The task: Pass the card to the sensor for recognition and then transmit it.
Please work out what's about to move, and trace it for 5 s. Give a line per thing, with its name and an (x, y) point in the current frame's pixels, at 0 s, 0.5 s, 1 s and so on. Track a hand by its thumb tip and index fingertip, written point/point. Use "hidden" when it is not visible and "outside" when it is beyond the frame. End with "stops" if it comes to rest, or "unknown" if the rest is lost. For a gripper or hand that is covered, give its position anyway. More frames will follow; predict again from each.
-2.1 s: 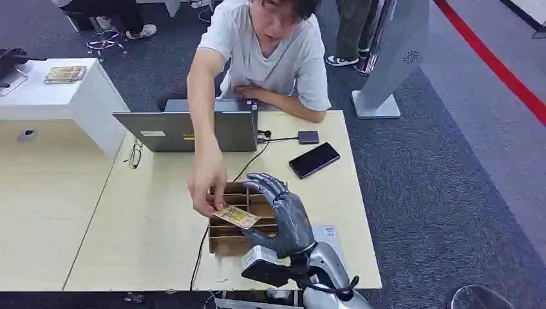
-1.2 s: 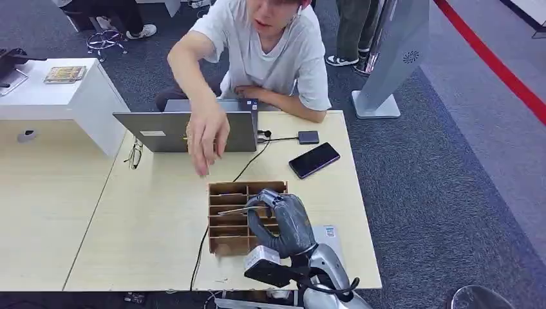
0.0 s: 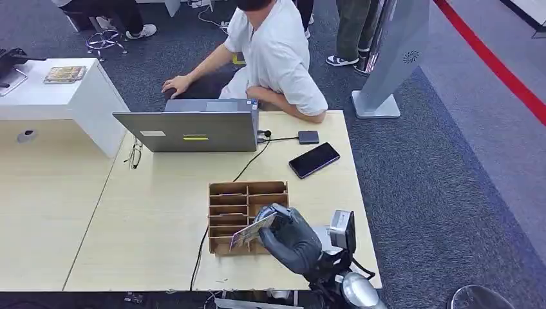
yellow printed card: (253, 230) (256, 234) (270, 234) (288, 238) (296, 243) (299, 244) (307, 243) (313, 243) (315, 245) (319, 243) (324, 240)
grey robot hand: (263, 230)/(257, 219) (265, 233)/(260, 222) (280, 232)/(276, 221) (298, 236)/(295, 225) (306, 241)/(304, 230) (310, 243)/(306, 232) (318, 244)/(315, 232) (323, 245)/(321, 232) (325, 246)/(322, 233) (329, 244)/(327, 231) (334, 241)/(332, 228)
human hand on the left: (172, 97)/(162, 90) (167, 103)/(161, 101) (184, 111)/(179, 113) (201, 115)/(196, 118) (214, 115)/(209, 119) (222, 115)/(218, 119) stops

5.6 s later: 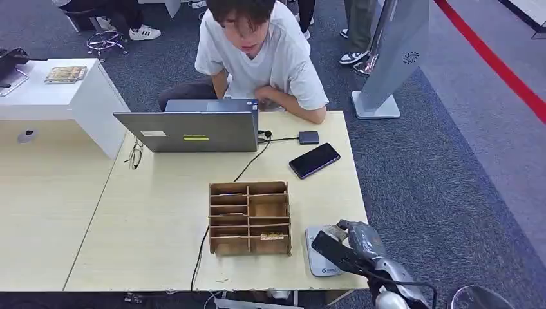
yellow printed card: (330, 236) (326, 236) (322, 236) (321, 232) (317, 219) (309, 214) (300, 215) (281, 212) (266, 206) (257, 191) (258, 176)
grey robot hand: (340, 238)/(338, 225) (336, 238)/(334, 225) (333, 237)/(329, 225) (332, 233)/(328, 221) (326, 222)/(325, 210) (319, 217)/(318, 206) (311, 217)/(309, 206) (292, 211)/(289, 201) (278, 204)/(274, 195) (271, 191)/(267, 180) (270, 177)/(267, 166)
human hand on the left: (224, 114)/(219, 119) (224, 114)/(219, 119) (224, 114)/(219, 119) (224, 114)/(220, 119) (226, 112)/(222, 117) (226, 103)/(221, 109) (225, 84)/(223, 92) (233, 54)/(239, 71) (237, 85)/(238, 100) (228, 118)/(233, 137) (228, 149)/(238, 169)

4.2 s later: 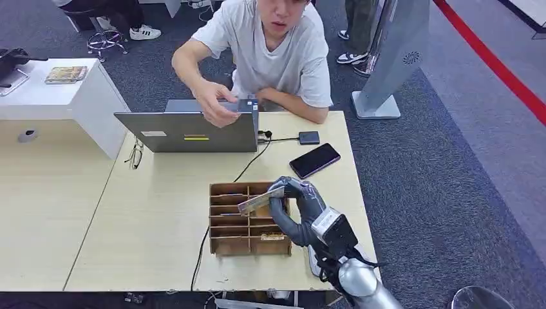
yellow printed card: (261, 201) (255, 184) (259, 170) (258, 169) (255, 168) (252, 165) (238, 146) (202, 87) (184, 43) (205, 53) (224, 83)
grey robot hand: (274, 200)/(270, 190) (269, 184)/(265, 173) (270, 172)/(269, 161) (266, 171)/(264, 161) (258, 175)/(260, 155) (246, 188)/(261, 133) (253, 187)/(262, 132) (256, 186)/(262, 133) (258, 187)/(262, 134) (262, 196)/(256, 140) (266, 222)/(244, 160)
human hand on the left: (237, 100)/(240, 115) (222, 131)/(228, 151) (233, 160)/(244, 181) (243, 167)/(252, 179) (246, 169)/(257, 176) (242, 166)/(258, 173) (230, 147)/(243, 153) (202, 83)/(202, 85) (190, 39)/(182, 34) (210, 51)/(200, 46) (227, 80)/(219, 81)
human hand on the right: (261, 89)/(256, 96) (260, 89)/(255, 96) (259, 90)/(253, 96) (259, 90)/(253, 96) (259, 90)/(253, 96) (259, 90)/(253, 96) (259, 90)/(253, 96) (258, 90)/(253, 96) (257, 90)/(253, 96) (250, 89)/(244, 95) (243, 88)/(236, 95)

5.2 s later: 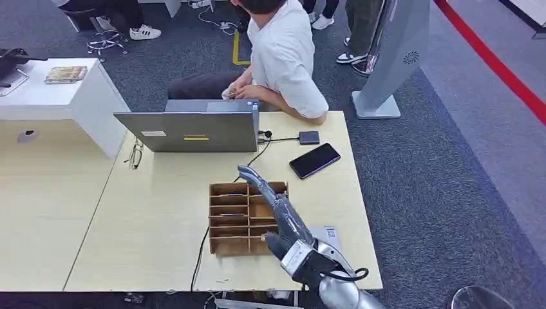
grey robot hand: (267, 236)/(239, 172) (269, 259)/(241, 196) (271, 268)/(245, 209) (259, 274)/(252, 210) (248, 278)/(257, 211) (253, 271)/(253, 214) (259, 268)/(252, 216) (269, 261)/(260, 214) (274, 258)/(265, 213) (276, 256)/(268, 215) (278, 255)/(270, 216)
human hand on the left: (232, 91)/(226, 95) (245, 94)/(241, 99) (245, 94)/(241, 99) (250, 92)/(245, 98) (253, 91)/(248, 97) (252, 91)/(247, 97) (253, 94)/(249, 100) (257, 96)/(254, 102) stops
human hand on the right: (241, 88)/(235, 95) (247, 89)/(241, 96) (253, 89)/(248, 96) (252, 88)/(247, 95) (250, 88)/(245, 95) (249, 89)/(244, 96) (255, 90)/(251, 96) (259, 90)/(255, 96) stops

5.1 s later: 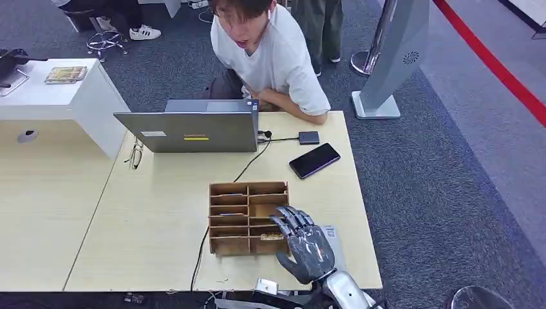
yellow printed card: (272, 238) (272, 238) (272, 238) (272, 238) (272, 238) (272, 240) (273, 241) (275, 236) (278, 229) (280, 222) (287, 213)
grey robot hand: (278, 254)/(270, 217) (278, 254)/(270, 217) (278, 254)/(271, 218) (280, 254)/(273, 223) (281, 254)/(274, 230) (280, 250)/(275, 235) (279, 247)/(276, 238) (283, 243)/(280, 235) (287, 239)/(286, 230) (292, 235)/(291, 225) (299, 227)/(298, 218)
human hand on the left: (259, 98)/(256, 104) (259, 98)/(256, 104) (259, 98)/(256, 104) (259, 98)/(256, 104) (259, 98)/(256, 104) (259, 98)/(256, 104) (259, 98)/(256, 104) (250, 87)/(249, 95) (239, 74)/(241, 84) (228, 60)/(233, 73) (219, 49)/(224, 49)

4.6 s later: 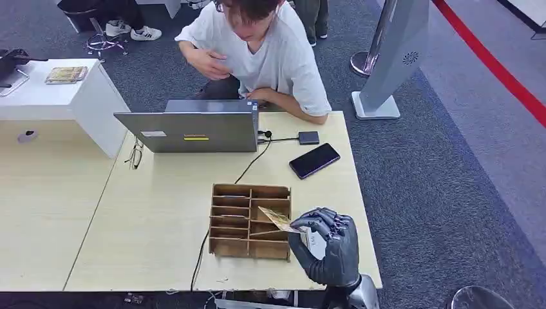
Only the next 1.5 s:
yellow printed card: (281, 220) (288, 212) (287, 207) (266, 188)
grey robot hand: (293, 234)/(292, 224) (300, 225)/(299, 217) (298, 222)/(297, 213) (275, 201)/(273, 191)
human hand on the left: (226, 57)/(231, 71) (217, 47)/(222, 44) (220, 20)/(218, 9) (216, 41)/(221, 38)

